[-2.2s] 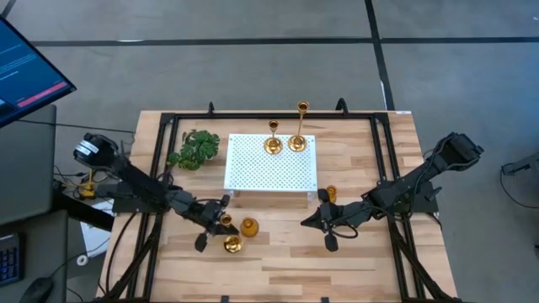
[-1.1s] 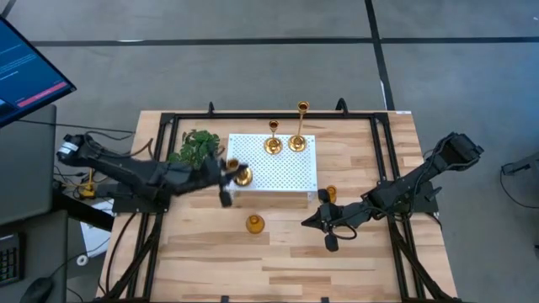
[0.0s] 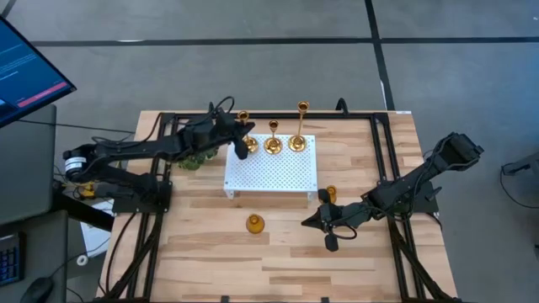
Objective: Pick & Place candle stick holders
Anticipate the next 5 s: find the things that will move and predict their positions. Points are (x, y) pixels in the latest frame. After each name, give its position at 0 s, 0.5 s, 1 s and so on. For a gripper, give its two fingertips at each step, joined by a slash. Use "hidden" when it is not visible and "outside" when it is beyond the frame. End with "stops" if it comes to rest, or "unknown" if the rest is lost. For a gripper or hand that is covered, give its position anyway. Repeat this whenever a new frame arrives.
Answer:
robot's left gripper: (254, 123)/(254, 124) (254, 122)/(254, 122) (254, 123)/(254, 123) (254, 123)/(255, 125) (255, 124)/(257, 128) (248, 126)/(251, 132) (242, 135)/(244, 142) (236, 153)/(236, 160) (237, 191)/(237, 191) (228, 205)/(228, 206) (202, 202)/(202, 202)
robot's right gripper: (302, 224)/(302, 224) (302, 224)/(302, 224) (302, 224)/(302, 224) (302, 224)/(302, 224) (302, 224)/(302, 224) (303, 226)/(303, 226) (304, 227)/(304, 227) (310, 235)/(310, 235) (322, 214)/(322, 214) (329, 207)/(329, 207) (330, 206)/(330, 206)

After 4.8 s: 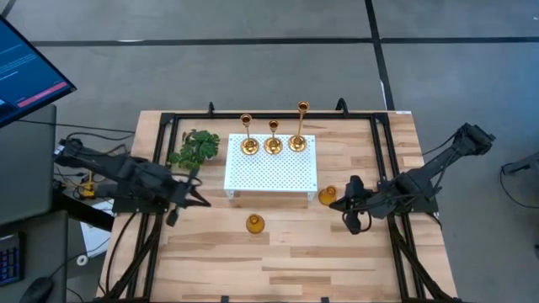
amber glass candle holder: (328, 195) (328, 195) (328, 195) (328, 195) (328, 195) (328, 195) (328, 195) (332, 193) (327, 182) (306, 173) (288, 170)
robot's right gripper: (330, 206)/(330, 206) (329, 205)/(329, 205) (330, 201)/(330, 201) (327, 203)/(327, 202) (326, 204)/(326, 197) (327, 201)/(328, 194) (329, 196)/(330, 190) (332, 193)/(332, 191) (337, 180)/(337, 180) (313, 162)/(313, 161) (288, 165)/(288, 164)

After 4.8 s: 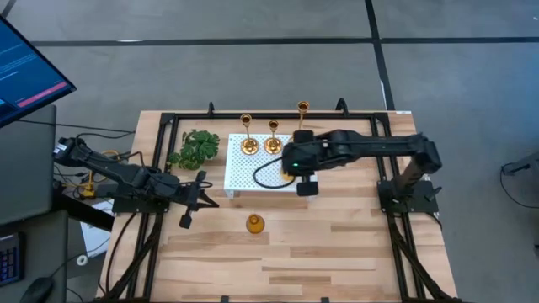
robot's left gripper: (218, 206)/(218, 206) (218, 206)/(218, 206) (218, 206)/(218, 206) (218, 206)/(218, 206) (218, 206)/(218, 206) (217, 211)/(216, 212) (217, 211)/(217, 212) (224, 215)/(223, 215) (228, 218)/(228, 218) (227, 230)/(227, 230) (236, 226)/(236, 226)
robot's right gripper: (294, 165)/(294, 164) (288, 164)/(288, 164) (287, 164)/(287, 163) (288, 167)/(287, 161) (298, 172)/(297, 167) (309, 200)/(309, 200) (313, 197)/(313, 197) (313, 194)/(313, 194) (325, 192)/(325, 192) (328, 196)/(328, 196) (328, 196)/(328, 196)

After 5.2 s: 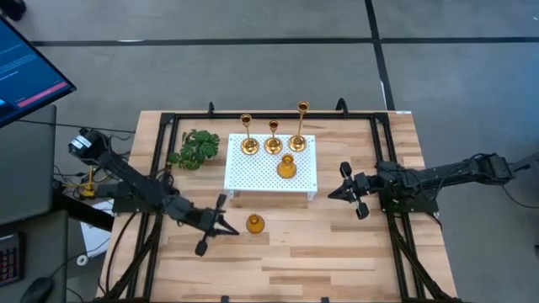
robot's left gripper: (238, 235)/(238, 235) (244, 233)/(244, 233) (247, 231)/(247, 233) (251, 226)/(249, 233) (258, 230)/(255, 238) (260, 224)/(258, 231) (255, 221)/(254, 227) (253, 227)/(252, 233) (250, 222)/(248, 230) (247, 213)/(246, 220) (243, 230)/(241, 237)

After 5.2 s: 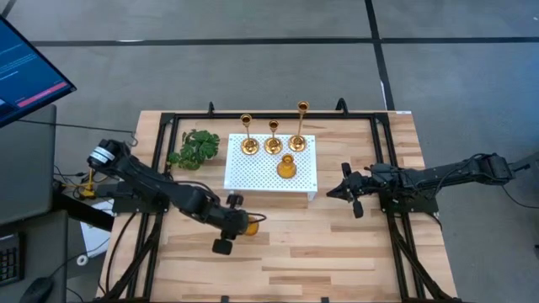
amber glass candle holder: (249, 226) (249, 228) (252, 228) (251, 237) (257, 209) (262, 180) (264, 171) (264, 169) stops
robot's left gripper: (244, 228)/(241, 235) (248, 228)/(246, 235) (250, 227)/(249, 231) (247, 229)/(247, 230) (254, 220)/(254, 221) (258, 180)/(258, 181) (258, 164)/(258, 165) (260, 164)/(260, 166) (264, 162)/(264, 167) stops

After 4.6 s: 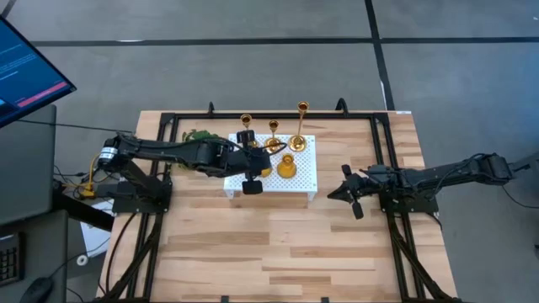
robot's left gripper: (264, 158)/(264, 162) (263, 163)/(263, 167) (243, 189)/(243, 189) (237, 199)/(237, 199) (227, 169)/(227, 170) (188, 163)/(188, 163) (200, 180)/(200, 180) (211, 189)/(211, 189) (215, 193)/(215, 193) stops
robot's right gripper: (327, 196)/(327, 196) (327, 197)/(327, 197) (326, 196)/(326, 196) (326, 196)/(326, 196) (326, 196)/(326, 196) (326, 196)/(326, 196) (326, 196)/(326, 196) (326, 196)/(326, 196) (326, 196)/(326, 196) (324, 187)/(324, 187) (335, 175)/(335, 175)

